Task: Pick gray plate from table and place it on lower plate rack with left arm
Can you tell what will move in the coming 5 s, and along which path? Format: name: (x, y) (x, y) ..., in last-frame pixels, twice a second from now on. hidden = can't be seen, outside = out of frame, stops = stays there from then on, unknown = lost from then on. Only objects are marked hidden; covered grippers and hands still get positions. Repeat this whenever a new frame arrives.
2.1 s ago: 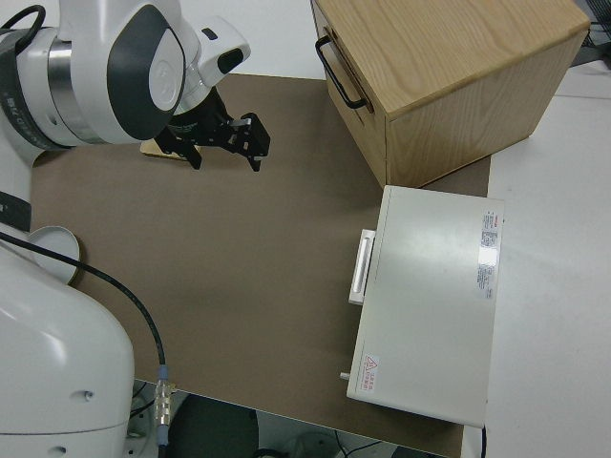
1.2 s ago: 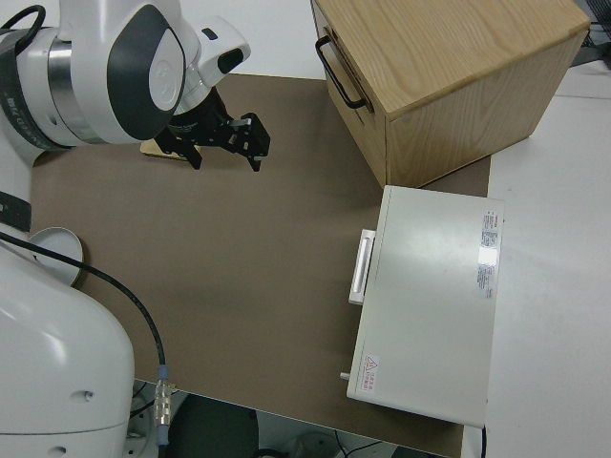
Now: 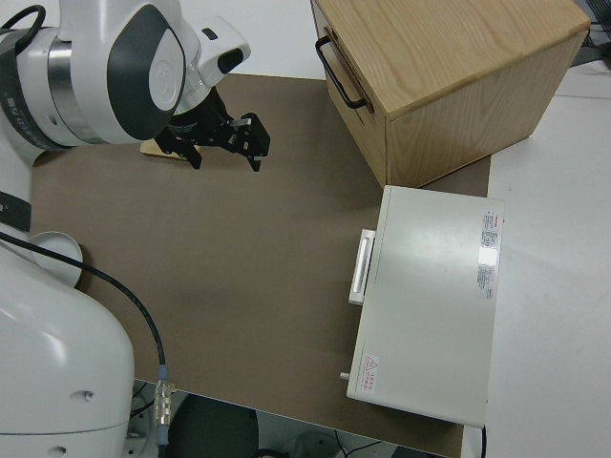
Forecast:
gray plate: (49, 264) (34, 256) hidden hidden hidden hidden hidden hidden hidden hidden hidden

